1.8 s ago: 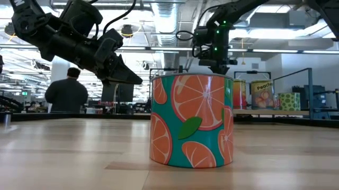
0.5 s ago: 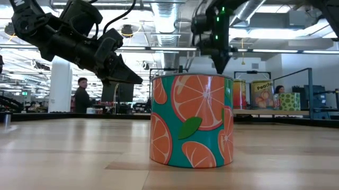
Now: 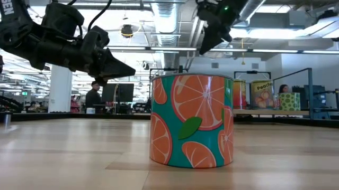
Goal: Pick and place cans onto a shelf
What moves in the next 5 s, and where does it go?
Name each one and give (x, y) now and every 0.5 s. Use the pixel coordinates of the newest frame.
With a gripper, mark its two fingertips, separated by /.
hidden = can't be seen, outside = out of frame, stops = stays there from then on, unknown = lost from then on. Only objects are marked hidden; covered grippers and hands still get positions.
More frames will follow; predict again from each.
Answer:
robot's left gripper: (134, 72)/(134, 72) (134, 73)/(134, 73) (136, 69)/(136, 69) stops
robot's right gripper: (200, 53)/(200, 53) (224, 36)/(224, 37) outside outside outside outside outside outside outside outside (266, 65)/(266, 65)

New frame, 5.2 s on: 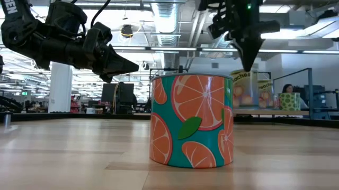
peaches can: (244, 90) (258, 103) (262, 106) (262, 107) (261, 107) (260, 107) (260, 107) (260, 107) (260, 107) (256, 105) (246, 55)
robot's right gripper: (250, 71)/(250, 71) (264, 83)/(263, 83) (269, 82)/(265, 81) (271, 69)/(269, 69) (274, 78)/(273, 78) (266, 95)/(265, 92) (257, 87)/(261, 86) (250, 83)/(258, 82) (248, 88)/(257, 87) (253, 89)/(254, 89) (245, 40)/(245, 40)

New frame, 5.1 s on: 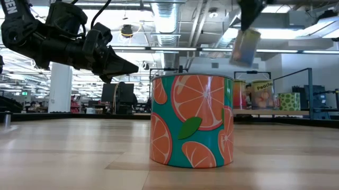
peaches can: (245, 48) (243, 55) (244, 71) (246, 87) (247, 95) stops
robot's left gripper: (138, 70)/(138, 70) (138, 70)/(138, 70) (137, 72)/(137, 72) (137, 72)/(137, 72) (137, 72)/(137, 71) (137, 72)/(137, 71) (137, 72)/(137, 71) (137, 72)/(137, 71) (139, 67)/(139, 67) (144, 45)/(144, 45) (124, 29)/(124, 29)
robot's right gripper: (244, 32)/(244, 32) (240, 43)/(240, 42) (246, 66)/(246, 66) (244, 77)/(244, 77) (246, 82)/(246, 82) (244, 83)/(244, 83) (243, 85)/(245, 85) (242, 71)/(244, 71) (228, 62)/(228, 62) (223, 60)/(223, 60) (236, 35)/(235, 36)

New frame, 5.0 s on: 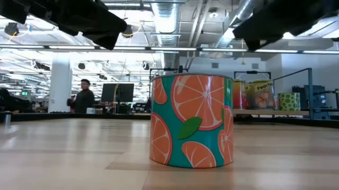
teal can with orange slices: (192, 120) (192, 120) (196, 119) (195, 48) (197, 50) (203, 85) (202, 100) stops
robot's left gripper: (124, 29)/(124, 29) (121, 40)/(121, 40) (121, 39)/(121, 39) (125, 51)/(125, 51) (131, 73)/(131, 73) (131, 76)/(131, 76) (131, 76)/(131, 76) (131, 76)/(131, 76) (131, 76)/(131, 76) (130, 75)/(130, 75) (129, 71)/(129, 71)
robot's right gripper: (236, 35)/(235, 36) (240, 55)/(219, 59) (217, 99)/(211, 97) (199, 34)/(199, 34) (194, 40)/(194, 40) (197, 80)/(197, 80) (198, 92)/(198, 92) (198, 92)/(198, 92) (198, 93)/(199, 93) (198, 81)/(200, 81) (200, 60)/(200, 60)

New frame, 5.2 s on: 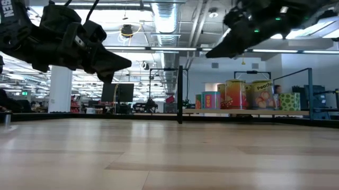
robot's left gripper: (130, 64)/(130, 64) (131, 65)/(131, 65) (115, 58)/(115, 58) (107, 58)/(107, 58) (95, 52)/(95, 52) (94, 52)/(94, 52) stops
robot's right gripper: (206, 55)/(206, 55) (232, 53)/(232, 53) (249, 55)/(249, 56) (255, 56)/(254, 56) (258, 55)/(258, 55) (258, 56)/(258, 56) (258, 57)/(258, 58) stops

